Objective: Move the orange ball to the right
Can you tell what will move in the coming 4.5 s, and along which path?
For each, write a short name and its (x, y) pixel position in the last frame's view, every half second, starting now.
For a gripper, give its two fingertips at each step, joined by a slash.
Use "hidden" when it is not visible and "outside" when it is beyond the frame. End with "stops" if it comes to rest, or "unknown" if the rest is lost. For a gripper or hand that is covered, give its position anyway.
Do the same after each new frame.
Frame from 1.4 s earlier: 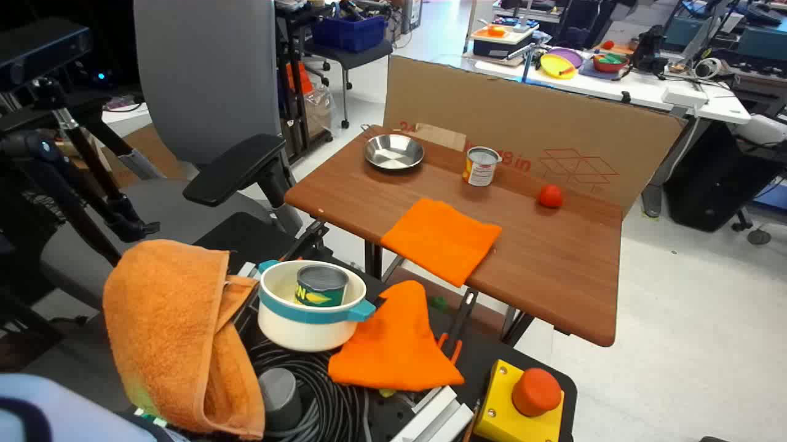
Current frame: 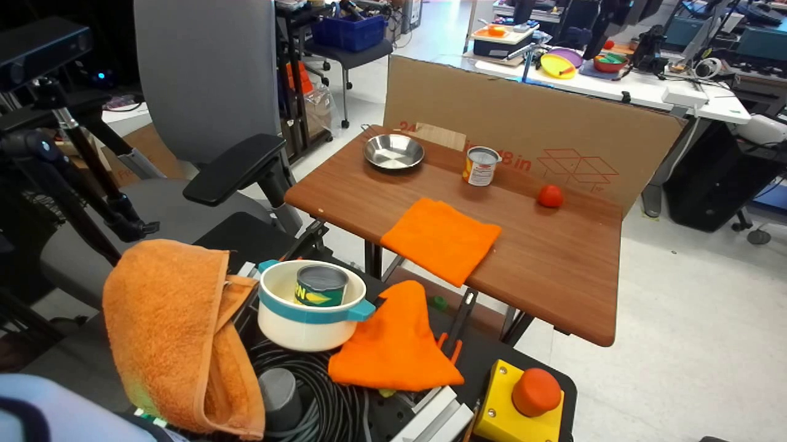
orange ball: (550, 196) (550, 196) (550, 196) (550, 196) (550, 196) (547, 194) (557, 182) (579, 187) (593, 259) (588, 282)
gripper: (589, 58)/(525, 27) (606, 115)/(555, 88) (602, 159)/(558, 134) (584, 185)/(545, 160) (570, 200)/(534, 177) (557, 205)/(533, 189) (566, 190)/(549, 179) (595, 192)/(572, 182) (609, 275)/(581, 263) (604, 299)/(572, 286)

